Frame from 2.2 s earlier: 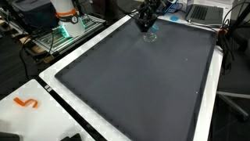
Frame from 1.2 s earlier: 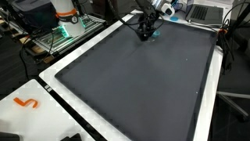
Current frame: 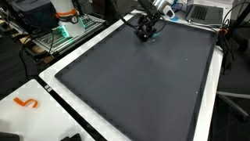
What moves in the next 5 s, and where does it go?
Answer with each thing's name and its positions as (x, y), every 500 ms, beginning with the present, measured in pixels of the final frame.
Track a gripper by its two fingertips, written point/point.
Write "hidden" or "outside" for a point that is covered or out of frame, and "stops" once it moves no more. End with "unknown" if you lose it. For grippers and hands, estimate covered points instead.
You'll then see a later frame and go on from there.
blue measuring scoop: (153, 33) (153, 34) (153, 34) (153, 34) (153, 34) (153, 34) (153, 34) (153, 34) (154, 34) (155, 33) (159, 28)
gripper: (141, 39)/(138, 33) (142, 40)/(138, 35) (141, 40)/(138, 35) (142, 41)/(138, 35) (142, 41)/(138, 35) (142, 41)/(138, 36) (142, 41)/(138, 36) (142, 41)/(138, 36) (143, 39)/(139, 34) (147, 35)/(142, 30) (152, 30)/(147, 26)

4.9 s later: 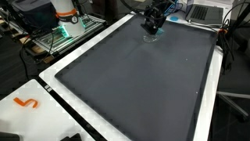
blue measuring scoop: (158, 30) (161, 24) (163, 17) (164, 13) (164, 11) (164, 13) (164, 15) (165, 15) (167, 16) (170, 15) (172, 15)
gripper: (151, 31)/(146, 27) (154, 25)/(148, 21) (155, 18)/(150, 14) (156, 11)/(151, 9) (156, 9)/(151, 8) (155, 10)/(151, 9) (156, 13)/(152, 12) (158, 14)/(153, 13) (159, 14)/(155, 13) (161, 13)/(157, 13) (164, 13)/(159, 12)

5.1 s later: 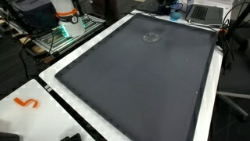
blue measuring scoop: (173, 15) (177, 14) (180, 13) (180, 11) (177, 10) (173, 10) (169, 10) (166, 11) (164, 13) stops
gripper: (165, 13)/(160, 12) (167, 14)/(163, 12) (168, 16)/(165, 12) (167, 17)/(164, 11) (163, 19)/(160, 12) (158, 21)/(155, 13) (154, 23)/(151, 15) (152, 24)/(148, 16) stops

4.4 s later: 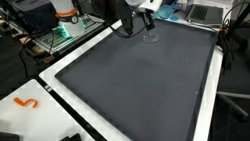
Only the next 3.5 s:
gripper: (149, 26)/(146, 18) (150, 25)/(147, 17) (150, 23)/(147, 16) (152, 23)/(148, 16) (152, 22)/(149, 15) (152, 17)/(149, 11) (155, 8)/(151, 3) (158, 0)/outside

